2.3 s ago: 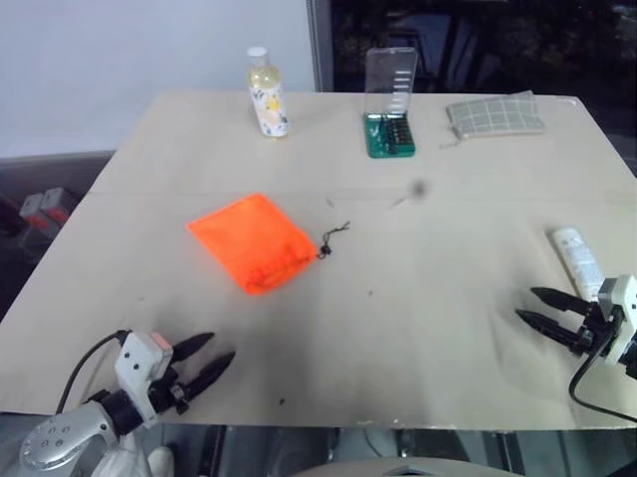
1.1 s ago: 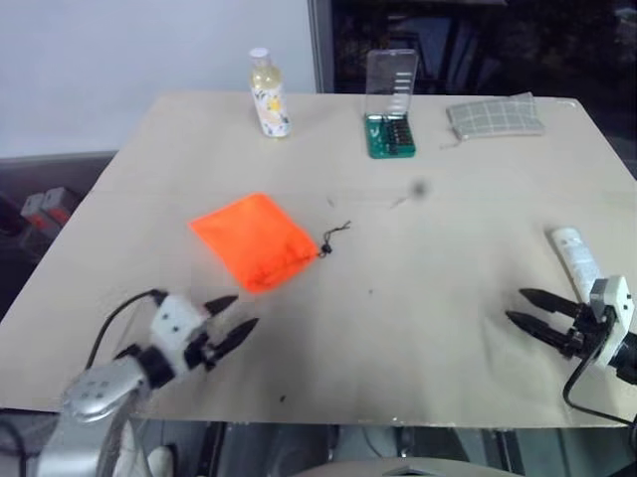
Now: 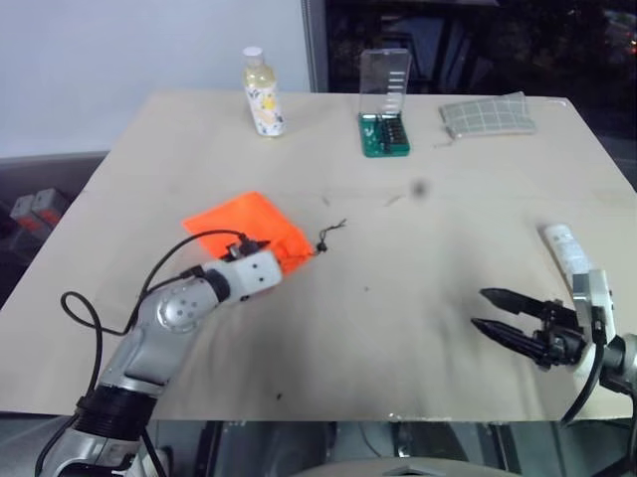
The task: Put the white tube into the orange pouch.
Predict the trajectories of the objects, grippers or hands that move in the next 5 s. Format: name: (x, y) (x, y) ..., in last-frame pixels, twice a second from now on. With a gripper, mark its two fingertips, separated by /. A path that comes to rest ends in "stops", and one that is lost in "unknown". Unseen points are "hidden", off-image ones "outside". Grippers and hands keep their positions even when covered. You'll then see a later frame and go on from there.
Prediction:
orange drawstring pouch: (255, 241) (256, 239) (280, 250) (302, 260) (313, 266) (313, 267) (313, 267) (331, 252) (372, 219) (395, 209) (376, 208)
left gripper: (270, 241)/(283, 258) (273, 248)/(277, 253) (302, 247)/(306, 252) (328, 251)/(334, 256) (340, 252)/(348, 259) (335, 245)/(347, 259) (330, 238)/(346, 260) (328, 222)/(346, 250) (330, 202)/(349, 229) (329, 196)/(350, 221) (318, 190)/(341, 211)
right gripper: (479, 291)/(471, 320) (461, 299)/(455, 334) (430, 288)/(422, 325) (388, 269)/(379, 303) (360, 250)/(349, 280) (356, 240)/(349, 261) (352, 230)/(349, 243) (362, 204)/(361, 210) (395, 170)/(393, 176) (411, 156)/(409, 163) (390, 155)/(388, 161)

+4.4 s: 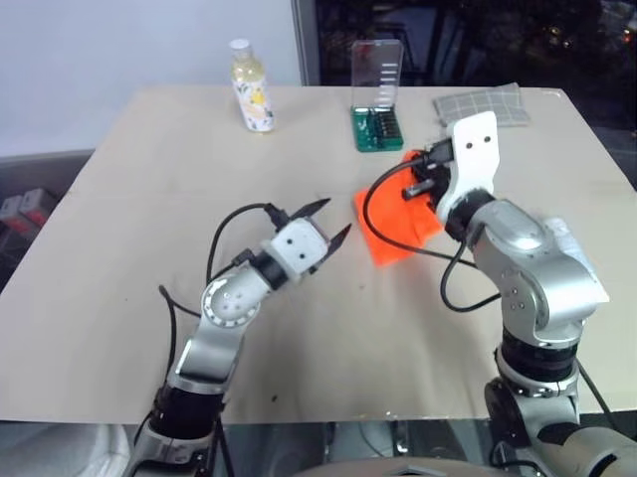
orange drawstring pouch: (399, 209) (380, 208) (372, 214) (378, 223) (378, 221) (376, 223) (376, 224) (379, 223) (379, 223) (388, 229) (395, 235)
left gripper: (331, 198)/(352, 223) (320, 191)/(343, 213) (330, 194)/(354, 213) (363, 205)/(387, 223) (376, 210)/(396, 225) (378, 214)/(400, 233) (376, 214)/(400, 236) (372, 214)/(392, 233) (377, 222)/(382, 226) (380, 213)/(386, 219) (389, 218)/(397, 223)
right gripper: (415, 156)/(413, 163) (394, 155)/(392, 162) (384, 166)/(382, 172) (390, 180)/(388, 186) (395, 180)/(393, 186) (396, 193)/(394, 199) (404, 198)/(402, 204) (419, 194)/(417, 200) (418, 197)/(415, 203) (445, 223)/(433, 234) (520, 247)/(495, 262)

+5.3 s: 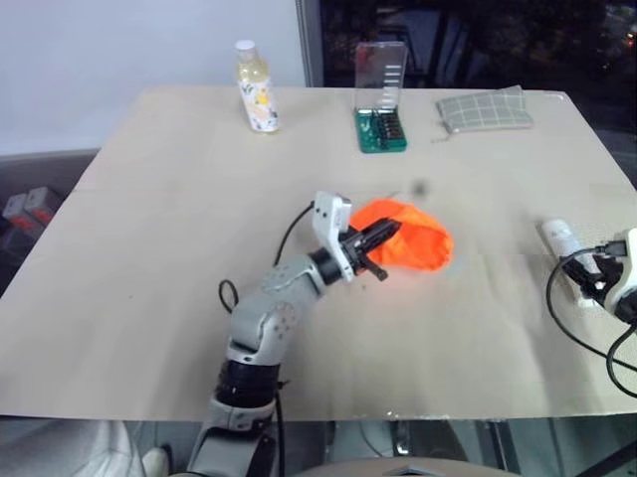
orange drawstring pouch: (398, 235) (398, 235) (397, 235) (398, 236) (400, 238) (390, 240) (394, 237) (386, 237) stops
white tube: (580, 268) (578, 266) (553, 252) (504, 241) (464, 271) (434, 253) (422, 241) (400, 248) (395, 249) stops
left gripper: (393, 219)/(401, 224) (394, 217)/(402, 222) (391, 217)/(398, 222) (392, 220)/(399, 225) (399, 227)/(406, 231) (418, 231)/(426, 235) (418, 234)/(425, 237) (387, 215)/(393, 218) (380, 215)/(386, 218) (378, 215)/(384, 218) (374, 217)/(380, 220)
right gripper: (587, 249)/(559, 259) (588, 261)/(560, 268) (563, 251)/(539, 256) (513, 233)/(488, 248) (472, 261)/(452, 278) (436, 246)/(426, 256) (430, 227)/(417, 249) (489, 233)/(460, 265) (451, 238)/(424, 274) (458, 219)/(448, 243) (482, 209)/(477, 215)

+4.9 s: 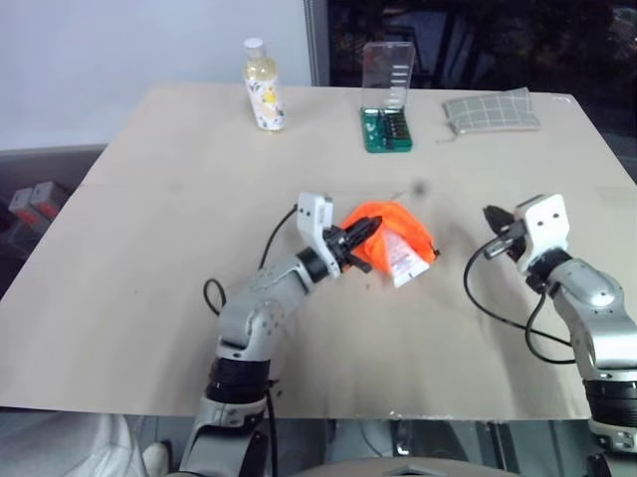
orange drawstring pouch: (382, 236) (378, 238) (374, 239) (370, 240) (379, 232) (392, 202) (403, 187) (418, 191) (415, 191) (417, 215) (415, 216)
white tube: (394, 248) (386, 250) (379, 251) (370, 252) (382, 239) (400, 208) (406, 187) (418, 189) hidden hidden hidden
left gripper: (376, 216)/(382, 219) (366, 220)/(372, 223) (356, 225)/(362, 228) (348, 229)/(354, 232) (358, 210)/(364, 213) (375, 165)/(382, 168) (376, 159)/(383, 162) (370, 146)/(387, 149) (388, 76)/(409, 78) (423, 51)/(446, 60) (430, 62)/(456, 79)
right gripper: (488, 206)/(484, 210) (458, 222)/(449, 234) (428, 238)/(415, 259) (401, 254)/(388, 275) (433, 221)/(425, 231) (462, 157)/(456, 162) (485, 74)/(477, 86) (484, 21)/(475, 35) (476, 6)/(469, 7) (444, 35)/(437, 42) (436, 29)/(429, 38)

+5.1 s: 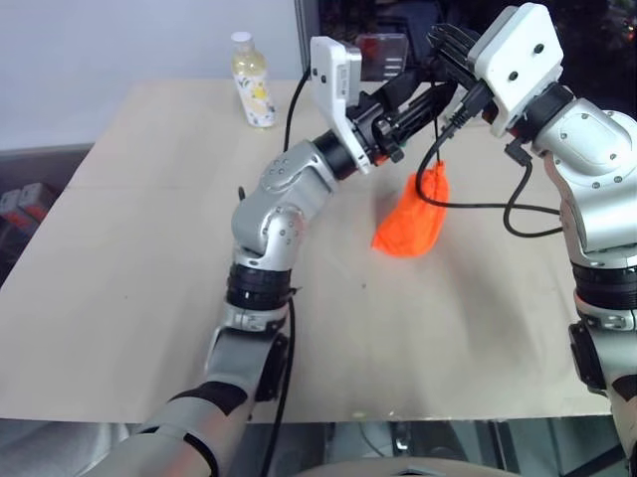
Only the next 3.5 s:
orange drawstring pouch: (414, 216) (416, 217) (416, 217) (415, 217) (407, 210) (417, 203) (432, 167) (410, 205)
left gripper: (430, 67)/(457, 84) (419, 55)/(444, 63) (426, 61)/(443, 68) (434, 70)/(441, 75) (424, 153)/(430, 158) (418, 142)/(427, 149) (380, 138)/(399, 151) (331, 137)/(351, 148)
right gripper: (436, 26)/(429, 36) (438, 28)/(431, 38) (439, 29)/(432, 39) (440, 29)/(433, 39) (464, 0)/(457, 1) outside outside outside

